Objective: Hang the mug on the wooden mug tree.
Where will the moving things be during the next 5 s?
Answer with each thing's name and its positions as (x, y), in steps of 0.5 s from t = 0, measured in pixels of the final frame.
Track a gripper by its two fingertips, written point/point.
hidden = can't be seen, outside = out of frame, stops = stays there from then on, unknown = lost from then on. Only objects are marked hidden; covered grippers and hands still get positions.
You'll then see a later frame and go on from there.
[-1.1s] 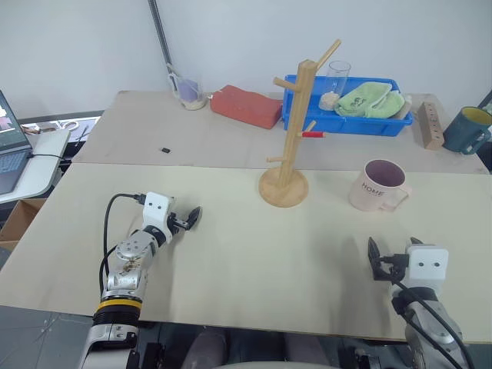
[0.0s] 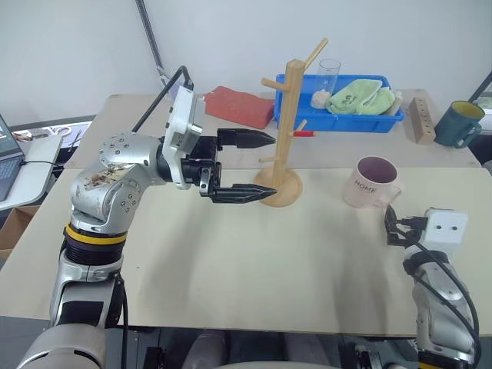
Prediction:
pink HOME mug: (371, 182) (371, 182) (370, 182) (367, 188) (338, 184) (316, 169) (312, 162) (309, 159) (307, 159) (307, 165) (307, 171)
wooden mug tree: (287, 133) (287, 133) (287, 133) (287, 133) (287, 133) (287, 133) (287, 133) (287, 133) (288, 134) (292, 138) (297, 141)
left gripper: (277, 191)/(276, 140) (270, 191)/(267, 147) (269, 190)/(265, 145) (268, 189)/(264, 145) (252, 180)/(244, 141) (241, 171)/(230, 135) stops
right gripper: (388, 204)/(430, 208) (384, 199)/(421, 202) (383, 194)/(409, 195) (386, 194)/(394, 194) (354, 173)/(357, 169) (329, 151)/(329, 145) (324, 145)/(325, 140) (322, 143)/(322, 137) (320, 143)/(323, 134) (322, 150)/(332, 131) (324, 157)/(342, 129)

